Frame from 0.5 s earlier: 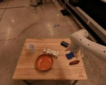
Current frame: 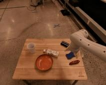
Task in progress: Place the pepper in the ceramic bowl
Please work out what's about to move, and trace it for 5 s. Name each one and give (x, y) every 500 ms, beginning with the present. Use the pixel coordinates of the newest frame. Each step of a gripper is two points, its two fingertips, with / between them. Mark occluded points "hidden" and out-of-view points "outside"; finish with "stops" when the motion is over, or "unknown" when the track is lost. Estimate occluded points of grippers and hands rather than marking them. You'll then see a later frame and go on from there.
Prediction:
dark red pepper: (74, 63) (74, 63) (74, 63) (74, 63) (74, 63) (74, 63) (74, 63) (74, 63) (74, 64) (73, 65) (68, 62)
robot's right gripper: (75, 58)/(64, 52) (75, 58)/(64, 52) (75, 58)/(64, 52) (75, 58)/(64, 52) (77, 60)/(67, 54) (78, 61)/(69, 55) (80, 64)/(72, 56) (81, 66)/(74, 59) (78, 64)/(76, 62) (75, 62)/(75, 62) (70, 60)/(69, 60)

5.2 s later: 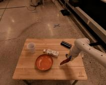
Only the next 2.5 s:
dark red pepper: (65, 61) (59, 61) (53, 61) (48, 61) (47, 60) (47, 62)
robot's right gripper: (68, 59)/(67, 58) (62, 55)/(61, 55) (55, 58)/(54, 57) (52, 58)/(46, 56) (53, 58)/(43, 53) (57, 55)/(47, 51)

